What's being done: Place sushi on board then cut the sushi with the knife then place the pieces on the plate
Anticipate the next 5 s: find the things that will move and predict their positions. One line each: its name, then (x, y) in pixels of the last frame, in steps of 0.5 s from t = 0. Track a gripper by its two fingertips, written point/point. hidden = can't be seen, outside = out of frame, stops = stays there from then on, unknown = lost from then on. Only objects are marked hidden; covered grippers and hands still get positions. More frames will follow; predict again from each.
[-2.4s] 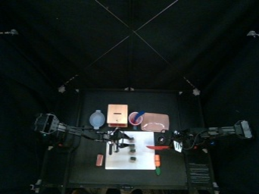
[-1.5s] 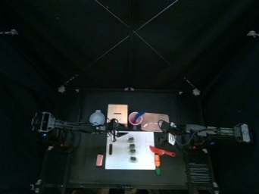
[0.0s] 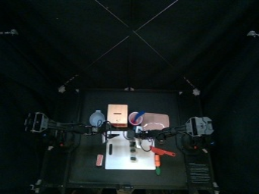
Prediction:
dark green sushi piece: (131, 139) (137, 135) (143, 129) (147, 124) (147, 124) (147, 124) (147, 124) (147, 124) hidden hidden hidden
dark green sushi piece: (132, 146) (132, 146) (132, 146) (132, 146) (132, 146) (132, 146) (132, 146) (132, 146) (144, 130) hidden hidden
right gripper: (132, 137)/(131, 143) (137, 133)/(137, 138) (143, 127)/(142, 131) (148, 122)/(146, 126) (145, 126)/(143, 132) (137, 136)/(136, 143) (132, 143)/(132, 149) (131, 144)/(131, 148) (144, 128)/(143, 132) (145, 128)/(144, 132) (146, 127)/(145, 133)

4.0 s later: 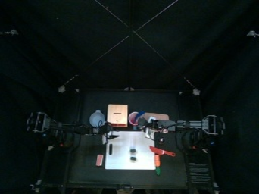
dark green sushi piece: (144, 130) hidden hidden hidden (152, 127) stops
dark green sushi piece: (133, 151) (133, 151) (133, 151) (133, 151) (133, 151) (133, 151) (136, 147) (147, 131) (155, 118) hidden (155, 118)
right gripper: (144, 128)/(143, 132) (145, 128)/(144, 132) (146, 127)/(145, 133) (143, 131)/(142, 136) (134, 146)/(135, 152) (132, 149)/(133, 154) (136, 145)/(136, 149) (147, 129)/(146, 133) (155, 117)/(152, 122) (150, 124)/(148, 130) (138, 147)/(138, 153)

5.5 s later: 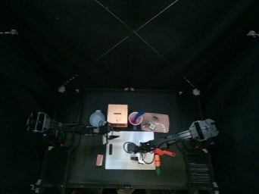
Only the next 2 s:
dark green sushi piece: (133, 159) (134, 158) (137, 153) (151, 130) (159, 122)
right gripper: (133, 154)/(134, 160) (133, 156)/(134, 160) (136, 151)/(137, 155) (152, 128)/(150, 132) (160, 120)/(157, 123)

